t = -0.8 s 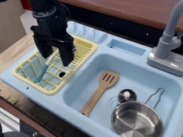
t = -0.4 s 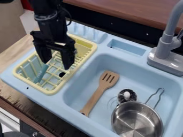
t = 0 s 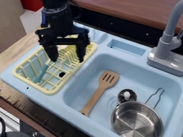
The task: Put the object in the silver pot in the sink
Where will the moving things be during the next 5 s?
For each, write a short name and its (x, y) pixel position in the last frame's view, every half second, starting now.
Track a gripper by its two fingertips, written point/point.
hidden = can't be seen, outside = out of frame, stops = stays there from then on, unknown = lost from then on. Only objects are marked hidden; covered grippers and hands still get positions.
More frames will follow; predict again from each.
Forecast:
round black and white dish brush: (127, 97) (127, 97) (127, 97) (127, 97) (127, 97) (125, 98) (124, 98) (123, 96) (120, 83) (124, 96) (127, 109)
black robot gripper: (54, 61)/(81, 62) (80, 73)/(108, 71) (106, 84)/(134, 79) (110, 90)/(136, 86) (112, 98)/(138, 94) (111, 104)/(137, 101) (118, 104)/(131, 102) (120, 102)/(127, 101) (117, 88)/(125, 86) (120, 101)/(129, 100) (122, 114)/(132, 114)

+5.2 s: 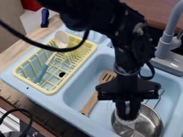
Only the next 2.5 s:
round black and white dish brush: (127, 114) (128, 125) (130, 124) (130, 123) (129, 122) (129, 122)
black robot gripper: (122, 119)/(132, 119) (120, 121)/(138, 121) (113, 115)/(145, 116) (105, 92)/(135, 91) (94, 76)/(122, 73) (83, 65)/(110, 65)

